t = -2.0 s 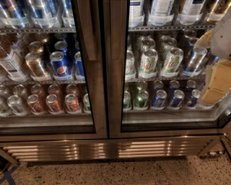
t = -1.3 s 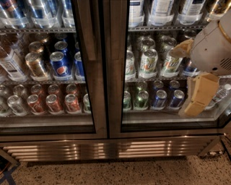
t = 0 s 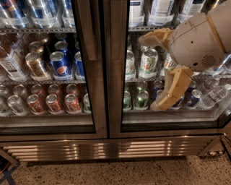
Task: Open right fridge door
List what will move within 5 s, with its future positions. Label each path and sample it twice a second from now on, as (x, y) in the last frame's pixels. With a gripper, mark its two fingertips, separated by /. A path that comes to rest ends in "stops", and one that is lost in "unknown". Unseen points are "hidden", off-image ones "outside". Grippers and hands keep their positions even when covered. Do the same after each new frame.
robot gripper: (139, 40)/(152, 108) (130, 34)/(144, 97) (122, 27)/(136, 86) (111, 25)/(130, 84) (108, 28)/(121, 77) (108, 31)/(113, 67) (108, 33)/(112, 57) (108, 35)/(112, 49) (108, 35)/(112, 46) (108, 36)/(112, 44) (108, 36)/(112, 42)

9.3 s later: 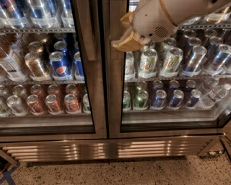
robot gripper: (110, 37)/(111, 43) (111, 37)/(111, 43) (112, 37)/(112, 44) (113, 38)/(113, 44) (113, 38)/(113, 44) (113, 38)/(113, 45) (113, 38)/(113, 45) (113, 38)/(113, 45) (113, 38)/(113, 44) (114, 33)/(113, 44) (117, 20)/(113, 44)

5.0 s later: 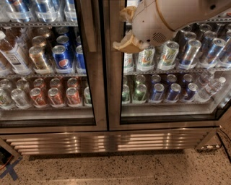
robot gripper: (117, 20)/(113, 44) (117, 20)/(114, 43) (118, 21)/(115, 41) (118, 23)/(116, 39) (118, 24)/(117, 37) (118, 26)/(117, 34) (118, 27)/(117, 33) (116, 25)/(115, 32) (111, 21)/(110, 32) (110, 21)/(109, 33) (108, 21)/(108, 34)

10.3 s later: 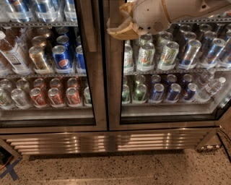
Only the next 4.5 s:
robot gripper: (108, 24)/(107, 30) (108, 24)/(107, 30) (108, 24)/(107, 30) (108, 24)/(107, 30) (108, 24)/(107, 30) (108, 24)/(107, 30) (108, 24)/(107, 30) (114, 11)/(109, 30) (115, 7)/(110, 29) (116, 8)/(111, 27)

